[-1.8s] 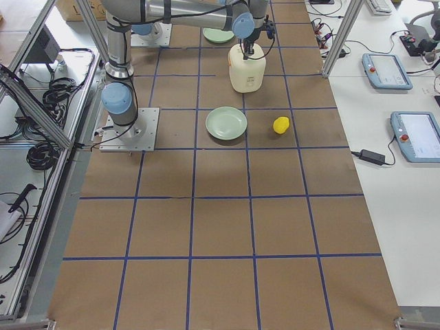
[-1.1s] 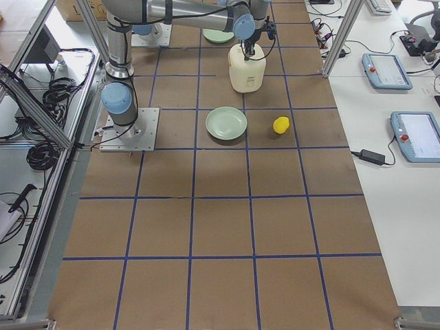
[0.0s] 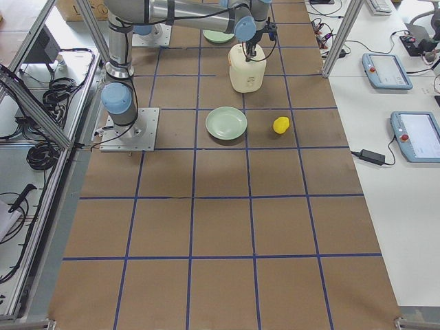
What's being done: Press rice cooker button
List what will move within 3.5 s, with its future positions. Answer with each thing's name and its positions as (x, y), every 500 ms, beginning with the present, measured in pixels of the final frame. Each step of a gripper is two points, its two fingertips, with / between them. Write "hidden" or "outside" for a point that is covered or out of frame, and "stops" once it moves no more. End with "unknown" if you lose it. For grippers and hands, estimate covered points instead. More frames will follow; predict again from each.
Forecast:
cream rice cooker lid: (247, 55) (247, 51) (248, 47) (247, 42) (246, 37) (245, 33) stops
black robot gripper: (247, 61)/(250, 61) (245, 57)/(247, 57) (243, 52)/(245, 52) (244, 53)/(246, 53) (247, 55)/(249, 55) (248, 56)/(250, 56) (244, 59)/(246, 59) (241, 60)/(243, 60)

